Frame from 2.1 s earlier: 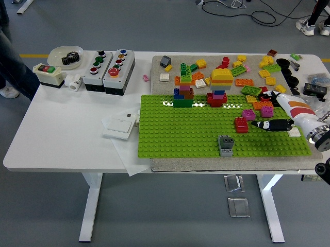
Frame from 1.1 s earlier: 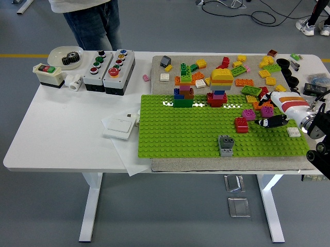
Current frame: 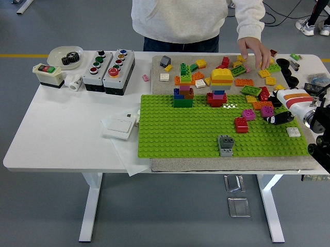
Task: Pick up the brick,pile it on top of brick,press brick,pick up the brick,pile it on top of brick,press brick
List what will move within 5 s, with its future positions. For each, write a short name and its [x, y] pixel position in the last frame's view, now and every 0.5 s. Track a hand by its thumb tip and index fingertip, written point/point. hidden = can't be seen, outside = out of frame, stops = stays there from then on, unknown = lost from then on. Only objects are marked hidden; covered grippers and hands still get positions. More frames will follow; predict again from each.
long red brick: [263, 94] [263, 94] hidden hidden [262, 92] [263, 92] [271, 90] [291, 86] [292, 96] [281, 113] [274, 120]
square magenta brick: [267, 112] [267, 112] [269, 114] [270, 116] [270, 116] [270, 116] [270, 116] [270, 116] [270, 116] hidden [253, 94]
white five-fingered robot hand: [263, 119]/[268, 100] [262, 117]/[267, 101] [262, 117]/[266, 102] [262, 115]/[267, 101] [263, 111]/[268, 98] [265, 105]/[271, 92] [270, 98]/[276, 86] [277, 94]/[284, 81] [284, 95]/[292, 84] [285, 101]/[292, 89] [280, 111]/[284, 97]
human hand on the left: outside outside outside outside outside outside outside outside [264, 97]/[268, 103] [258, 100]/[262, 106] [251, 94]/[254, 101]
human hand on the right: [245, 58]/[257, 68] [245, 91]/[260, 105] [245, 97]/[261, 112] [243, 88]/[261, 100] [242, 78]/[261, 86] [247, 82]/[265, 88] [262, 86]/[277, 87] [283, 85]/[295, 81] [289, 92]/[299, 95] [281, 108]/[290, 117] [271, 113]/[282, 121]

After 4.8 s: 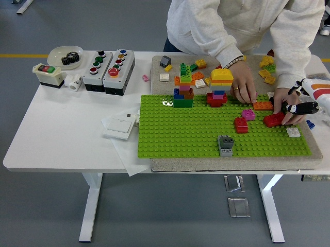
square magenta brick: [253, 95] [254, 93] [253, 92] [252, 91] [254, 84] [226, 58] [201, 43] [199, 41] [198, 40] [199, 40] [205, 46]
white five-fingered robot hand: [283, 107]/[288, 94] [276, 118]/[278, 103] [273, 125]/[272, 105] [272, 129]/[271, 105] [272, 131]/[273, 108] [270, 131]/[273, 109] [268, 132]/[271, 109] [268, 131]/[271, 110] [269, 131]/[272, 111] [270, 130]/[273, 110] [267, 127]/[270, 106]
human hand on the left: [252, 96]/[254, 102] [251, 92]/[254, 99] [250, 91]/[252, 99] [249, 90]/[251, 98] [251, 82]/[253, 90] [223, 55]/[228, 54] [196, 41]/[203, 38] [195, 40]/[201, 36] [195, 39]/[200, 35] [195, 39]/[201, 36] [201, 45]/[207, 42]
human hand on the right: [275, 114]/[283, 123] [265, 111]/[282, 118] [261, 110]/[281, 116] [264, 102]/[283, 107] [272, 64]/[285, 73] [259, 44]/[270, 47] [244, 40]/[251, 40] [236, 38]/[241, 38] [231, 37]/[236, 37] stops

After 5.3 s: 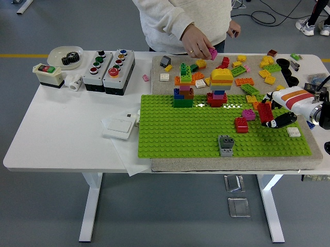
long red brick: [266, 113] [253, 120] [241, 125] [237, 129] [236, 128] [233, 131] [228, 134] [228, 136] [229, 136] stops
square magenta brick: [212, 54] [230, 85] stops
white five-fingered robot hand: [262, 124]/[262, 102] [251, 132]/[247, 108] [240, 138]/[234, 114] [236, 142]/[231, 118] [234, 141]/[232, 117] [228, 145]/[230, 121] [223, 146]/[226, 123] [222, 148]/[226, 125] [223, 148]/[227, 125] stops
human hand on the left: [208, 52]/[214, 49] [219, 62]/[224, 65] [192, 51]/[197, 54] [129, 41]/[133, 43] [118, 52]/[114, 52] stops
human hand on the right: [232, 37]/[235, 37] [234, 39]/[237, 39] [243, 44]/[250, 49] [221, 55]/[232, 65] [191, 60]/[200, 68] [187, 65]/[195, 77] stops

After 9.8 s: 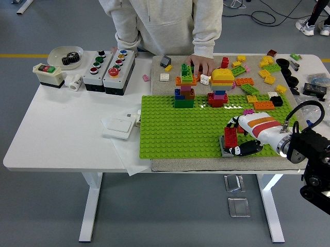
long red brick: [230, 137] [231, 138] [232, 137] [230, 137] [230, 135] [227, 134] [225, 133] [227, 135] [229, 136] [231, 136] [233, 135]
white five-fingered robot hand: [224, 150]/[227, 127] [225, 150]/[228, 127] [225, 150]/[229, 126] [225, 150]/[228, 126] [224, 149]/[228, 124] [222, 147]/[224, 122] [221, 147]/[220, 121] [223, 149]/[220, 123] [226, 150]/[223, 124] [227, 149]/[225, 124] [229, 148]/[228, 124]
human hand on the right: [188, 66]/[196, 78] [188, 66]/[196, 78] [188, 66]/[196, 78] [188, 66]/[196, 78] [188, 66]/[196, 78] [188, 66]/[196, 78] [188, 66]/[196, 78] [188, 66]/[196, 78] [188, 66]/[196, 78] [186, 62]/[195, 75] [183, 51]/[193, 68]

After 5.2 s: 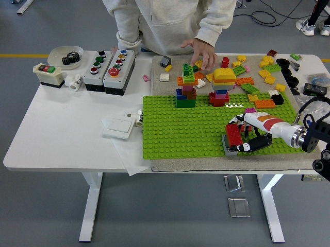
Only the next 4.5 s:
white five-fingered robot hand: [230, 148]/[229, 123] [232, 148]/[231, 123] [230, 149]/[231, 124] [230, 150]/[232, 125] [230, 150]/[233, 125] [230, 150]/[237, 125] [233, 151]/[239, 125] [237, 149]/[236, 122] [244, 146]/[240, 116] [246, 134]/[242, 100]
human hand on the left: [118, 53]/[113, 52] [148, 42]/[144, 45] [149, 102]/[142, 105] stops
human hand on the right: [181, 46]/[192, 65] [281, 107]/[302, 114] [282, 111]/[300, 118] [283, 111]/[300, 118] [283, 111]/[300, 119] [283, 111]/[301, 119] [282, 111]/[302, 120] stops

